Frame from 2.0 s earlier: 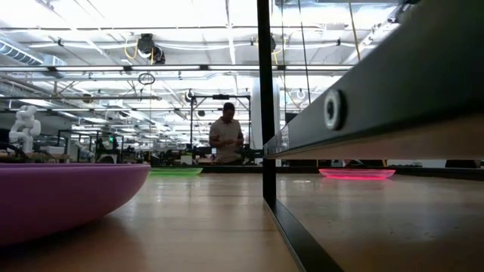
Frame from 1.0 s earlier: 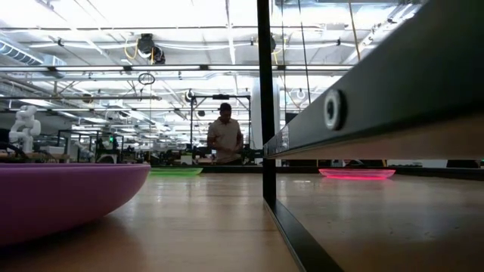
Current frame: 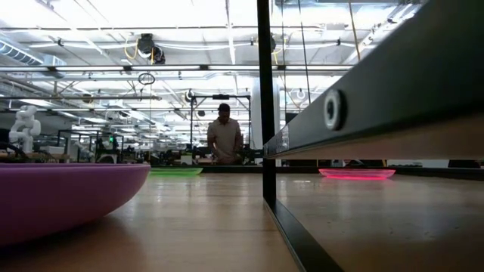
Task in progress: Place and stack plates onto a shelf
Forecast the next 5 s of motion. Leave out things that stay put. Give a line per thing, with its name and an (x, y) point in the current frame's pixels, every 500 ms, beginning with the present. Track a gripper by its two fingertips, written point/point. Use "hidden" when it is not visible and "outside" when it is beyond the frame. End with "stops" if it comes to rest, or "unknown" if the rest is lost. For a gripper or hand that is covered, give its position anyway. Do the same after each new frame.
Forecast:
robot's left gripper: outside outside outside outside (214, 4)/outside (217, 14)/(234, 1) (223, 23)/(242, 6) (234, 15)/outside (233, 8)/outside (235, 13)/outside (242, 15)/outside
robot's right gripper: outside outside outside (458, 35)/(454, 47) (368, 71)/(370, 77) (347, 114)/(349, 115) (359, 155)/(358, 156) (361, 166)/(359, 166) (360, 169)/(358, 167) (366, 172)/(365, 168) (369, 179)/(368, 175)

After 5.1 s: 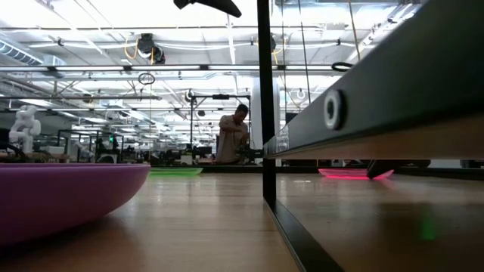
translucent pink plate: (357, 174) (361, 173) hidden (333, 97) (327, 91) (320, 84) (313, 76) stops
robot's left gripper: (242, 15)/outside (242, 15)/outside (243, 14)/outside (247, 16)/outside (250, 33)/(270, 5) (246, 65)/(266, 41) (271, 67)/(285, 48) (262, 83)/(275, 69) (276, 77)/(286, 64) (278, 74)/(284, 67) (279, 73)/(279, 72)
robot's right gripper: (368, 179)/(368, 176) (367, 180)/(367, 180) (348, 137)/(348, 137) (344, 96)/(344, 96) (354, 82)/(354, 82) (341, 79)/(341, 79) (337, 77)/(337, 77) (335, 76)/(335, 76) (335, 76)/(335, 76) (334, 85)/(334, 85) (334, 85)/(332, 84)

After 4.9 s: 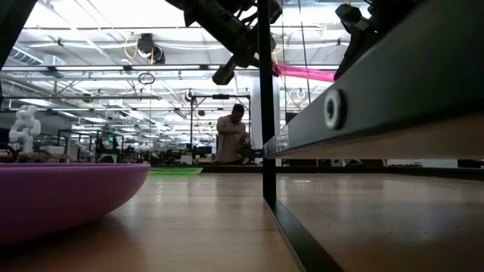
translucent pink plate: (312, 74) (314, 75) (319, 67) (337, 45) (368, 19) (387, 14) (378, 49) (364, 100) (348, 157) (342, 182) (343, 183)
robot's left gripper: (279, 73)/(279, 73) (274, 79)/(274, 79) (279, 72)/(279, 71) (308, 27)/(308, 26) outside (366, 21)/(366, 21) (364, 34)/(366, 26) (358, 42)/(361, 32) (312, 101)/(317, 95) (289, 120)/(299, 110) (275, 167)/(297, 154)
robot's right gripper: (334, 86)/(334, 86) (343, 80)/(332, 77) (339, 11)/(333, 26) outside outside outside outside outside (363, 9)/(363, 18) (366, 87)/(371, 92) (360, 79)/(364, 84)

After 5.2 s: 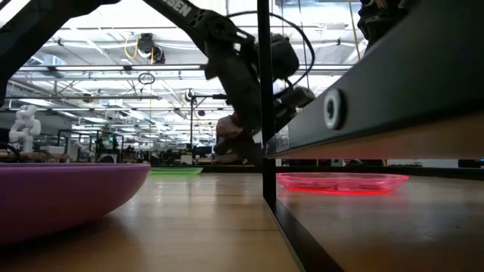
translucent pink plate: (343, 183) (346, 183) (358, 184) hidden (358, 14) hidden hidden hidden hidden hidden hidden
robot's left gripper: (274, 176)/(297, 164) (287, 179)/(300, 172) (298, 175)/(299, 174) (304, 121)/(304, 121) (311, 33)/(311, 33) outside outside outside outside outside outside
robot's right gripper: (361, 78)/(365, 83) (360, 76)/(364, 81) (359, 70)/(363, 75) (364, 37)/(367, 44) (363, 25)/(365, 31) (363, 25)/(365, 31) (363, 23)/(364, 30) (379, 9)/(379, 17) (379, 8)/(379, 16) (378, 20)/(378, 28) (379, 16)/(379, 24)

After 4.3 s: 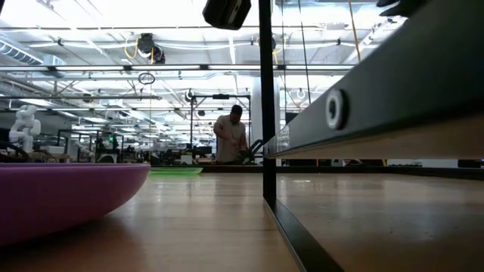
translucent pink plate: hidden hidden hidden hidden (423, 4) (420, 19) (416, 34) hidden hidden hidden hidden
robot's left gripper: outside outside outside outside outside outside (401, 19)/(410, 8) (398, 18)/(410, 2) outside (311, 25)/(318, 14) (210, 49)/(217, 41)
robot's right gripper: (378, 11)/(377, 19) (378, 19)/(378, 27) (380, 16)/(380, 23) (377, 9)/(377, 18) (377, 9)/(377, 17) (375, 10)/(375, 18) (375, 10)/(375, 18) (375, 10)/(375, 18) (380, 5)/(379, 13) outside outside

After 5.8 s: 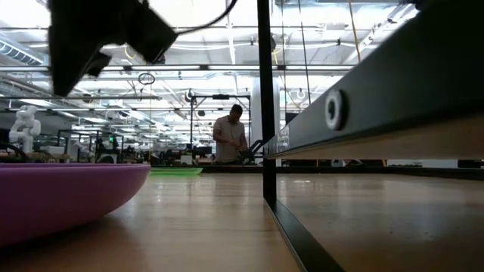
purple plate: (49, 198) (49, 198) (49, 198) (52, 197) (65, 193) (91, 144) (142, 91) (198, 59) (244, 39) (271, 48) (293, 55)
robot's left gripper: (64, 95)/(66, 88) (8, 143)/(16, 135) outside outside outside (58, 127)/(59, 127) (103, 107)/(104, 107) (161, 72)/(162, 71) (199, 55)/(199, 54) (223, 59)/(224, 58) (239, 73)/(240, 73)
robot's right gripper: outside/(403, 4) outside/(400, 6) outside/(398, 8) outside/(398, 8) outside/(398, 8) (400, 0)/(398, 9) (396, 5)/(394, 13) (378, 12)/(378, 20) (347, 26)/(348, 33) outside/(336, 7) (324, 19)/(327, 31)

